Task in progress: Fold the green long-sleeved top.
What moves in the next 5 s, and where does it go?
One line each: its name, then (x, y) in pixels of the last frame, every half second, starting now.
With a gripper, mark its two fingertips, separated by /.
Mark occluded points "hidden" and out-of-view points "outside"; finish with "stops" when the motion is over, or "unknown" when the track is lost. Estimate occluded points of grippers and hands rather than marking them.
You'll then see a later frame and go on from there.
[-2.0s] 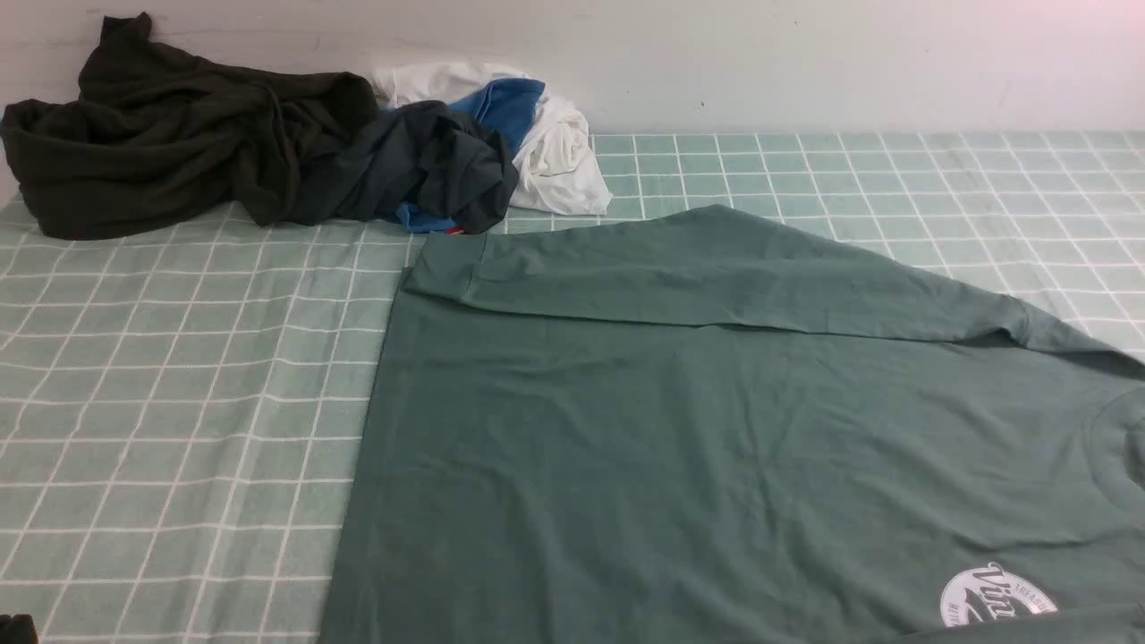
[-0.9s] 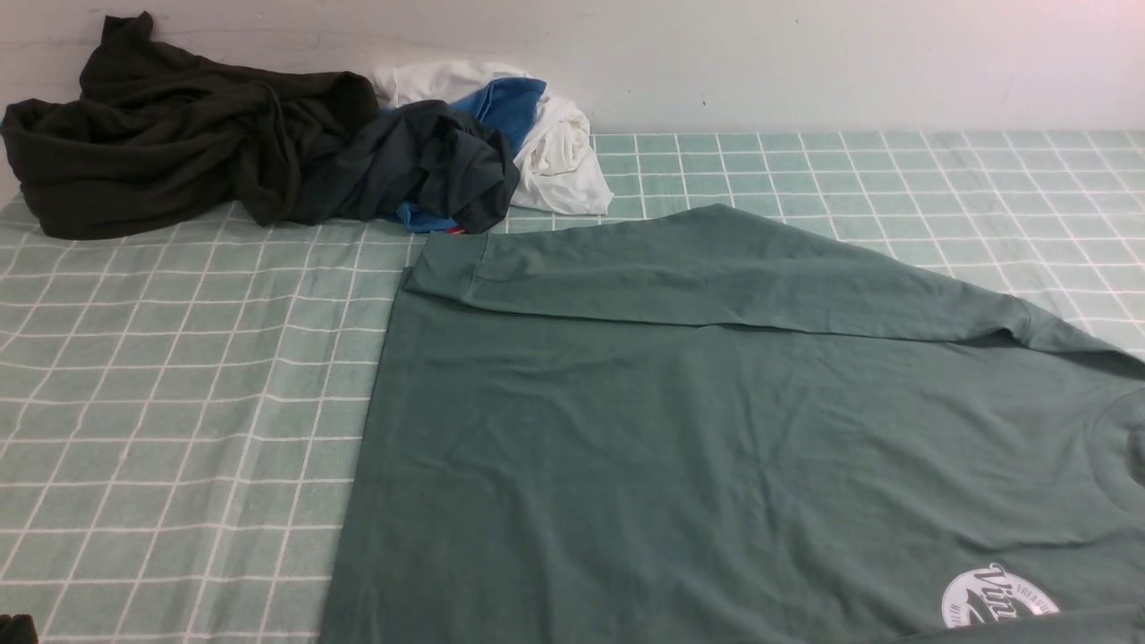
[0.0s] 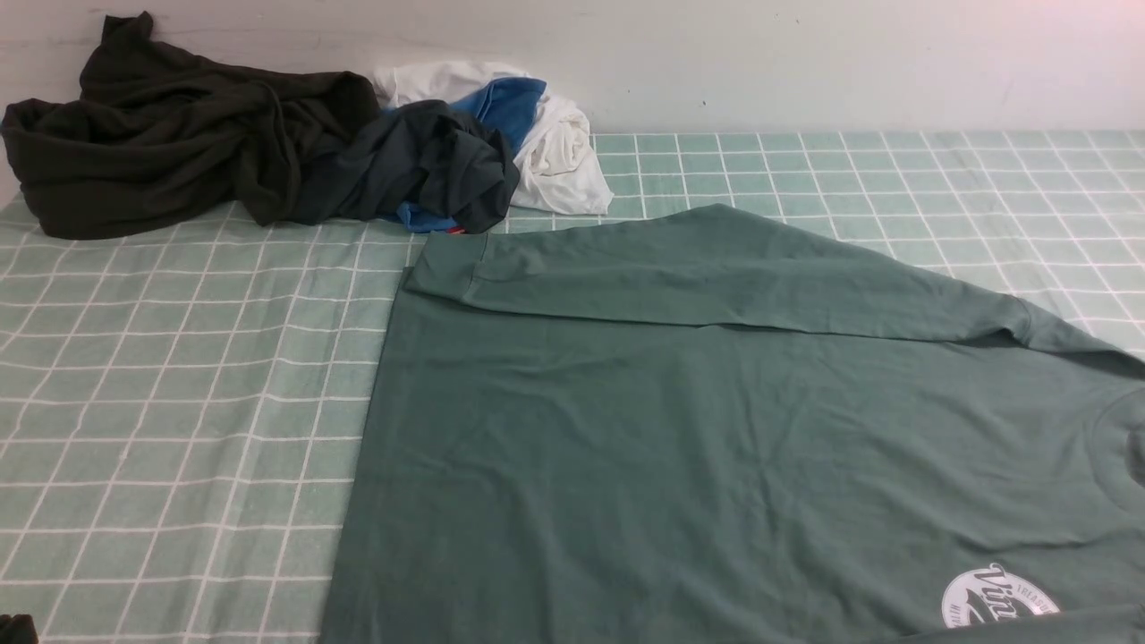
robot's left gripper: (30, 636)/(30, 636) (58, 629)/(58, 629) (109, 603)/(109, 603) (100, 561)/(100, 561) (132, 574)/(136, 578) outside outside (414, 597)/(416, 601) (471, 402)/(473, 406) (509, 331)/(511, 335) (515, 346)/(518, 349)
robot's right gripper: outside outside outside outside (1059, 474)/(1059, 474) outside (1031, 618)/(1031, 618) outside outside (1100, 637)/outside outside

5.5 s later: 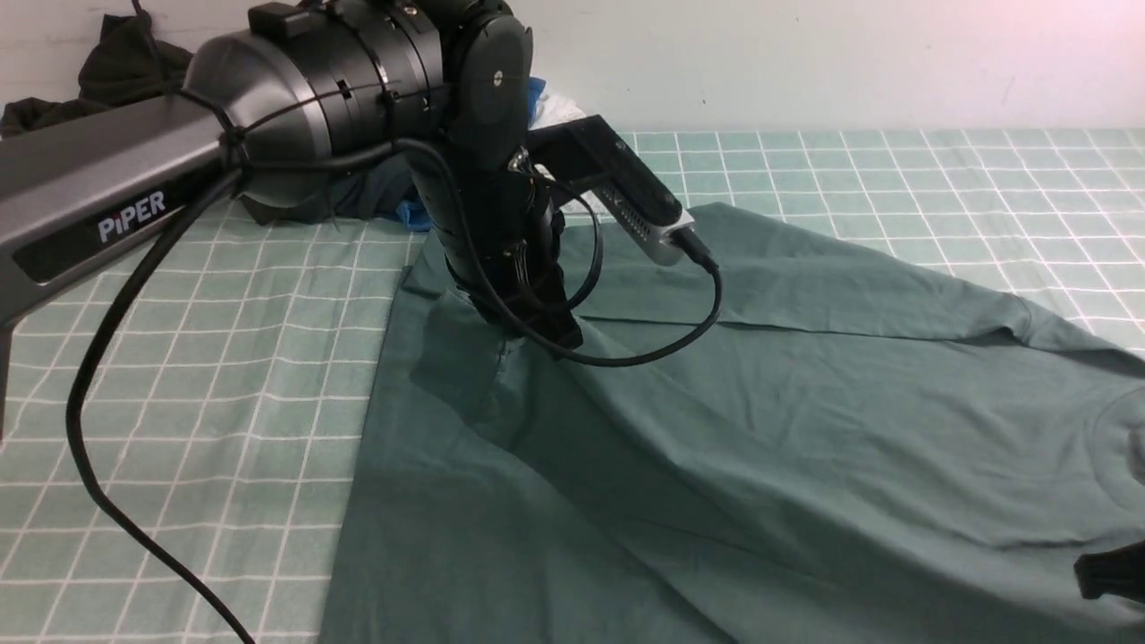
green long-sleeved top: (737, 463) (737, 462) (737, 462) (737, 462) (737, 462) (737, 462) (737, 462) (734, 471) (732, 477) (729, 481) (727, 485)
robot's left gripper: (525, 325)/(528, 329) (513, 324)/(519, 331) (440, 239)/(489, 264) (401, 269)/(448, 281) (418, 277)/(462, 286) (437, 280)/(442, 281) (435, 247)/(437, 247) (419, 229)/(421, 230) (356, 575)/(358, 575) outside outside
robot's right gripper: outside outside outside (1072, 515)/(1134, 520) (1070, 510)/(1131, 514) (1070, 509)/(1131, 514) (1062, 504)/(1123, 509) (1040, 500)/(1098, 506) (990, 498)/(1043, 503) (956, 642)/(1003, 618) outside/(1062, 611)

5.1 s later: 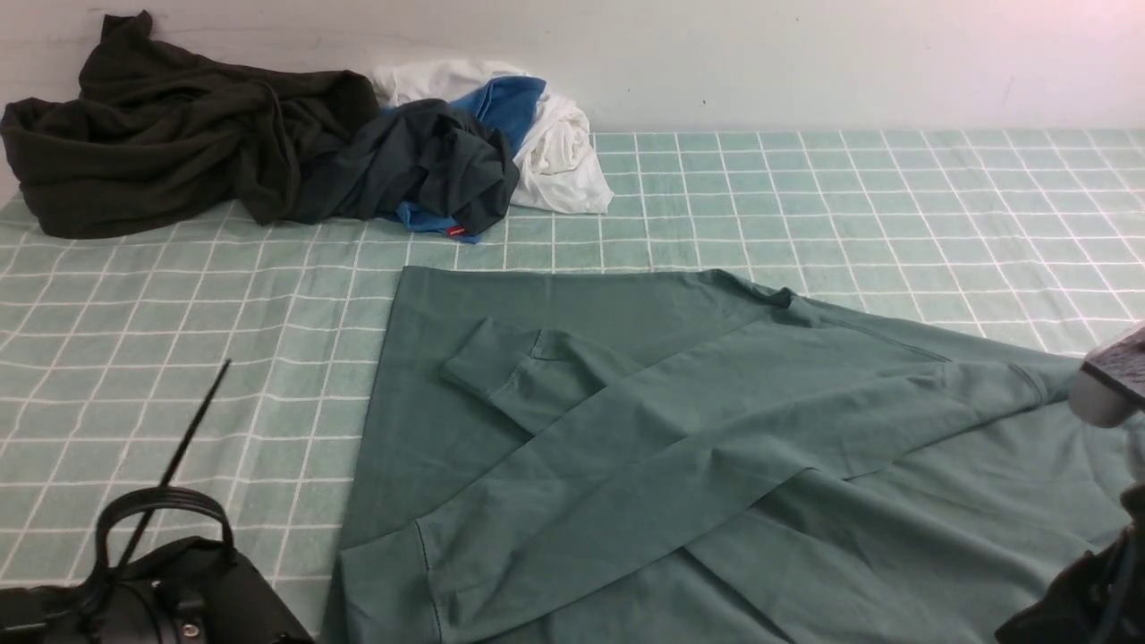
green long-sleeved top: (726, 487) (717, 491) (701, 497) (669, 519) (669, 519) (669, 519) (669, 517) (667, 475) (676, 424) (684, 408) (685, 412)
robot's left gripper: outside outside outside outside outside outside outside (232, 468)/(234, 471) (295, 282)/(297, 283) (329, 286)/(333, 290) (271, 227)/(317, 252)
robot's right gripper: outside/(1060, 612) outside/(1060, 612) outside outside outside outside outside (1031, 459)/(1031, 457) (953, 305)/(954, 303) (884, 294)/(886, 291) (907, 245)/(940, 220)

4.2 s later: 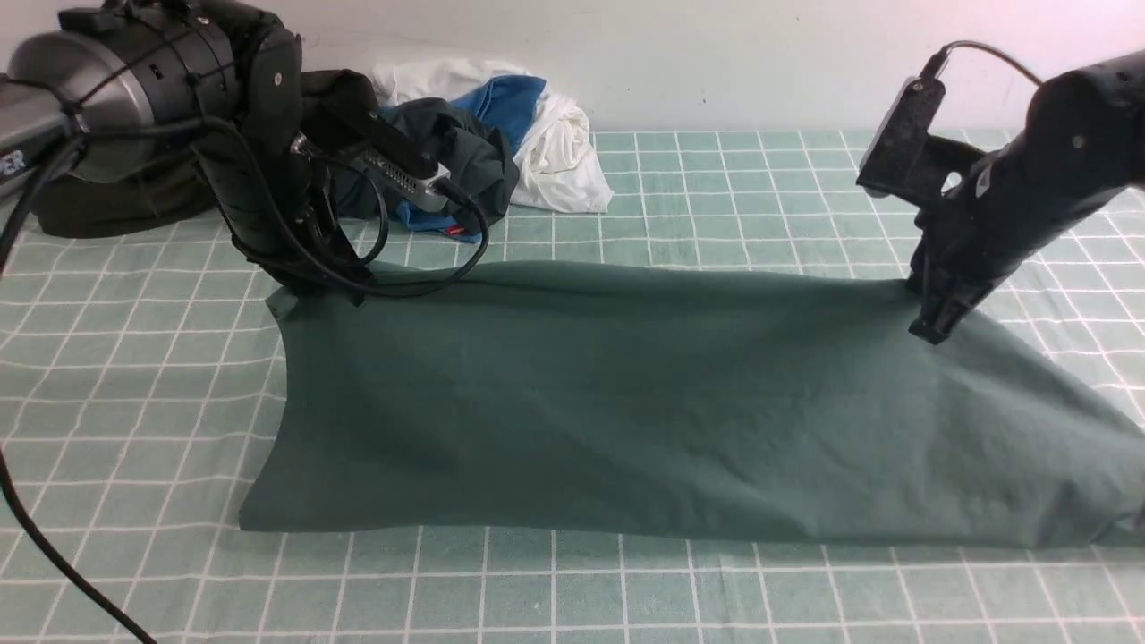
green long-sleeved top: (683, 406) (684, 410) (685, 414) (685, 415) (685, 414) (685, 413) (659, 409) (616, 402) (586, 407) stops
robot's left gripper: (311, 282)/(313, 284) (326, 277)/(340, 290) (276, 217)/(324, 238) (323, 485)/(323, 485) (298, 508)/(298, 508) (299, 504)/(299, 504) (280, 472)/(280, 472) (112, 277)/(112, 277) outside outside outside
robot's right gripper: (921, 290)/(921, 288) (876, 286)/(886, 274) (944, 227)/(984, 203) (1009, 396)/(1050, 380) (1114, 467)/outside (1099, 479)/(1141, 482) outside (761, 84)/(768, 80) (401, 338)/(419, 328) (507, 389)/(559, 353) (469, 464)/(517, 418)

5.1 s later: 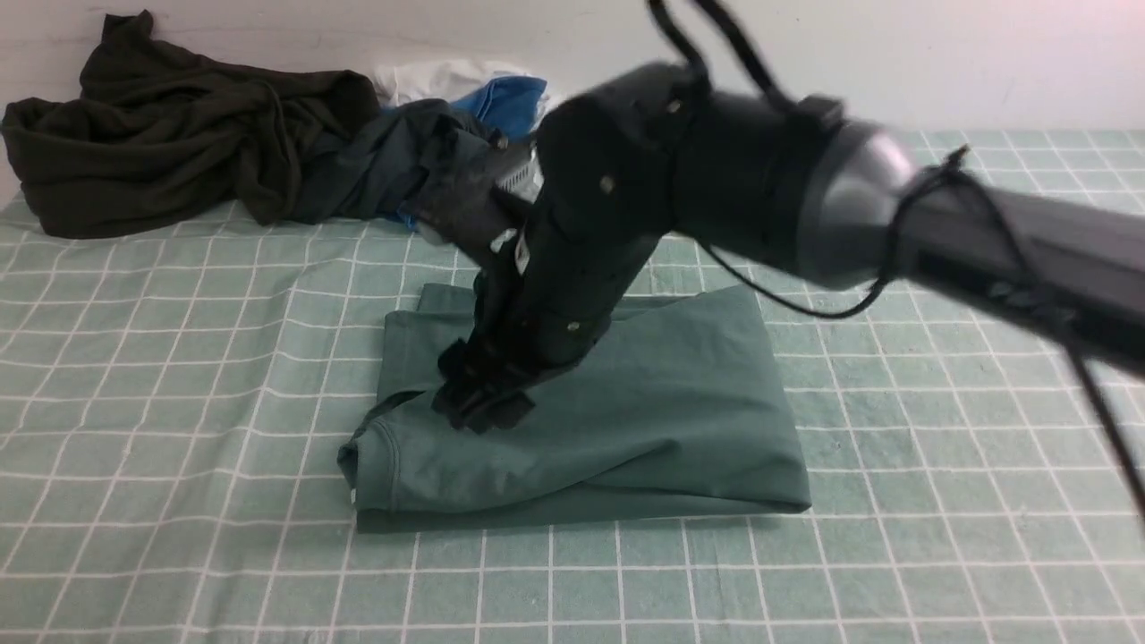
robot's left gripper: outside outside outside outside outside outside outside outside outside (2, 588)/(2, 588) (27, 636)/(27, 636)
robot's right gripper: (469, 421)/(520, 373) (729, 300)/(756, 274) (1055, 367)/(1055, 367) (1048, 394)/(1048, 394) (1133, 506)/(1133, 506) outside outside stops

